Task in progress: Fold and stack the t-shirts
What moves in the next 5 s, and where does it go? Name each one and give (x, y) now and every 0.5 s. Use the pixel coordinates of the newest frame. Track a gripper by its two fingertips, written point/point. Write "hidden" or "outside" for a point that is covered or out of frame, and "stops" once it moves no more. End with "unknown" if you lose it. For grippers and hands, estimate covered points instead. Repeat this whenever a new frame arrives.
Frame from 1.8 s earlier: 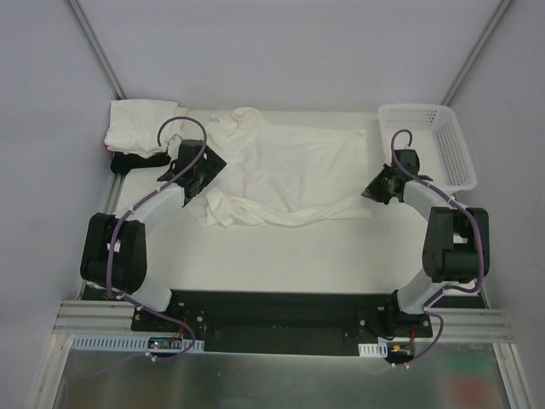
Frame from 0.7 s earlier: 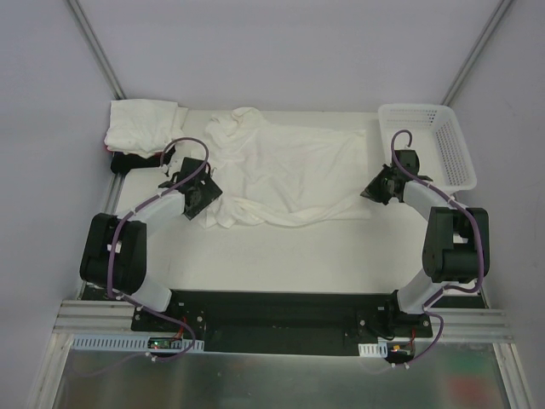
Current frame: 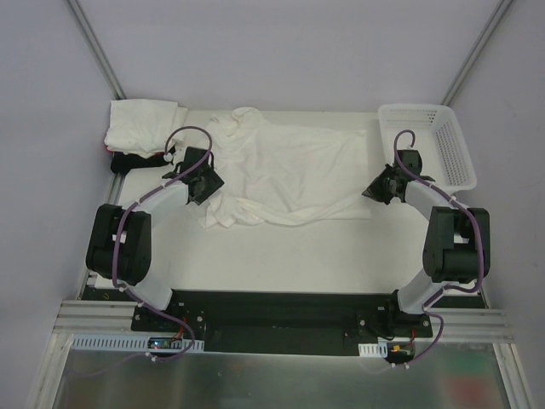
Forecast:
white t-shirt with red print: (280, 173) (280, 173) (279, 171) (278, 168) (278, 166) (275, 159) (275, 159) (275, 162) stops
robot's left gripper: (208, 195)/(219, 185) (216, 190)/(216, 189) (211, 176)/(212, 176) (195, 141)/(196, 141) (187, 138)/(188, 138) (174, 122)/(175, 122) (169, 137)/(170, 137) (173, 149)/(173, 148) stops
robot's right gripper: (365, 193)/(365, 193) (365, 193)/(365, 193) (366, 193)/(366, 193) (369, 191)/(369, 191) (371, 188)/(371, 188) (374, 180)/(374, 180) (376, 178)/(376, 178) (376, 180)/(376, 180) (376, 179)/(376, 179) (372, 183)/(372, 183) (372, 182)/(372, 182)

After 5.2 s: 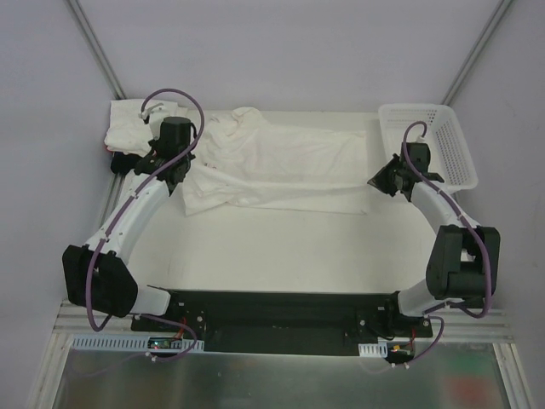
robot's left gripper: (175, 153)/(176, 153) (180, 141)/(180, 141) (186, 136)/(186, 136) (190, 139)/(191, 139) (189, 137)/(192, 136) (176, 135)/(190, 130) (191, 199)/(198, 194) (183, 187)/(190, 180) (182, 197)/(191, 188) (186, 208)/(195, 200) (182, 203)/(191, 196)
robot's right gripper: (371, 182)/(371, 182) (369, 176)/(369, 176) (367, 172)/(367, 172) (365, 168)/(365, 168) (367, 165)/(370, 169) (348, 161)/(352, 165) (337, 169)/(341, 172) (348, 169)/(351, 173) (353, 168)/(356, 171) (359, 166)/(361, 169) (363, 164)/(366, 168)

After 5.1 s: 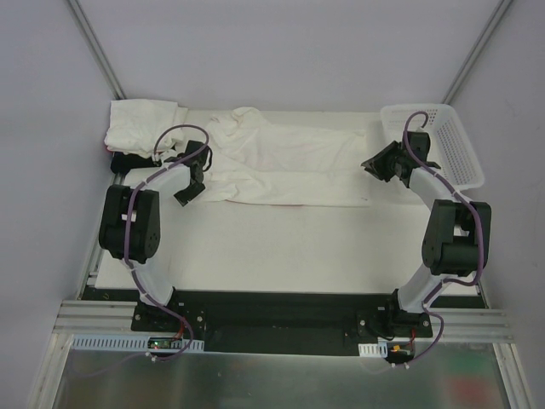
white t-shirt with red print: (275, 163) (275, 163) (274, 163) (272, 164) (269, 165) (274, 166) (279, 168) (282, 169) stops
white plastic basket: (431, 147) (431, 147) (431, 147) (431, 147) (431, 147) (431, 147) (431, 146) (430, 141) (429, 135) (429, 139) (428, 140)
robot's left gripper: (182, 202)/(191, 195) (186, 201)/(187, 200) (182, 198)/(182, 197) (175, 195)/(176, 194) (172, 194)/(177, 190) (175, 161)/(180, 157) (160, 150)/(166, 145) (169, 160)/(175, 156) (201, 161)/(207, 158) (199, 159)/(205, 156) (206, 156)/(212, 154)
robot's right gripper: (364, 164)/(366, 168) (376, 164)/(377, 167) (379, 164)/(381, 168) (381, 163)/(382, 166) (349, 164)/(353, 169) (320, 186)/(324, 190) (341, 189)/(344, 193) (352, 202)/(355, 207) (342, 164)/(346, 169) (347, 180)/(351, 184) (330, 166)/(336, 170)

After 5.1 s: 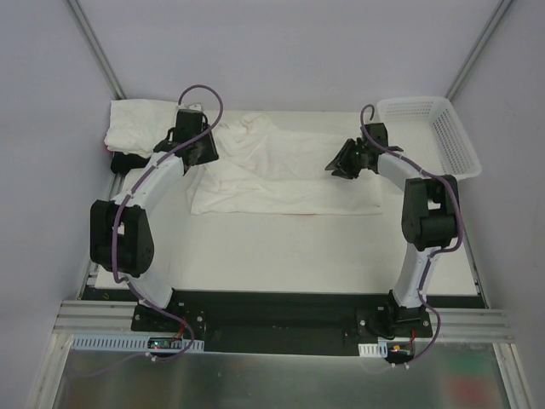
robot's left gripper: (211, 156)/(217, 155) (223, 182)/(229, 182) (221, 184)/(228, 184) (222, 184)/(228, 184) (226, 183)/(226, 183) (230, 158)/(231, 158) (236, 156)/(237, 156) (246, 145)/(246, 145) (255, 156)/(255, 156) (257, 150)/(262, 150) (247, 153)/(268, 153)
robot's right gripper: (327, 168)/(332, 173) (323, 170)/(328, 174) (333, 168)/(338, 172) (336, 168)/(341, 173) (338, 166)/(343, 171) (338, 165)/(343, 170) (338, 165)/(343, 170) (338, 166)/(343, 171) (342, 165)/(347, 171) stops

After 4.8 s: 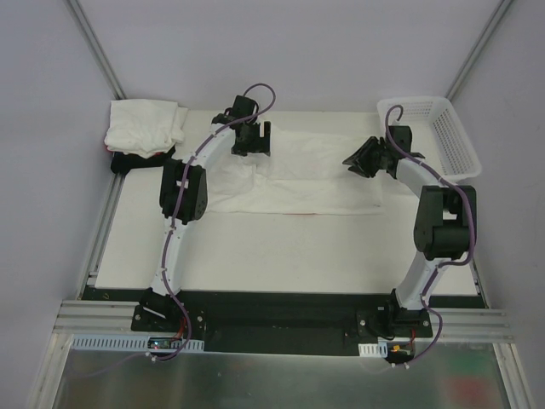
white t-shirt with red print: (284, 170) (284, 170) (284, 170) (284, 170) (284, 170) (284, 170) (284, 177) (285, 194) stops
robot's left gripper: (249, 155)/(270, 154) (232, 132)/(257, 132) (200, 195)/(224, 190) (210, 181)/(231, 172) (213, 182)/(234, 173) (213, 191)/(233, 181) (208, 208)/(227, 198) (205, 224)/(224, 214) (202, 215)/(222, 206) (220, 194)/(239, 187) (227, 198)/(243, 190)
robot's right gripper: (345, 162)/(349, 168) (341, 161)/(346, 167) (338, 163)/(343, 168) (341, 161)/(346, 166) (337, 176)/(342, 181) (341, 178)/(345, 183) (343, 186)/(346, 192) (344, 216)/(348, 222) (346, 202)/(351, 207) (333, 173)/(338, 178) (338, 148)/(342, 153)

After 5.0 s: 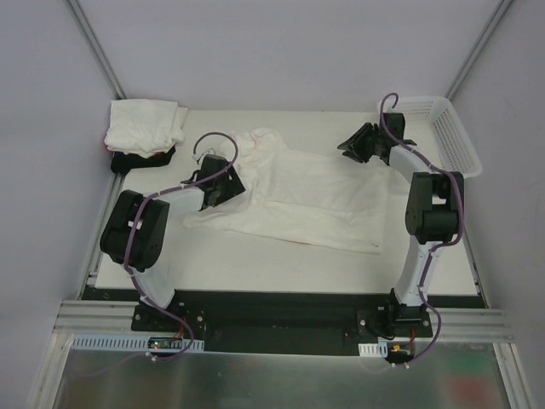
white t-shirt with red print: (285, 196) (282, 205) (273, 219) stops
robot's left gripper: (226, 199)/(243, 191) (220, 222)/(235, 210) (211, 239)/(228, 227) (215, 178)/(236, 169) (208, 186)/(226, 179) (207, 194)/(222, 189) (208, 190)/(222, 186) (213, 186)/(220, 184) stops
robot's right gripper: (340, 147)/(344, 153) (363, 122)/(366, 128) (362, 136)/(365, 142) (338, 149)/(342, 155) (333, 159)/(337, 165) (341, 159)/(345, 166) stops

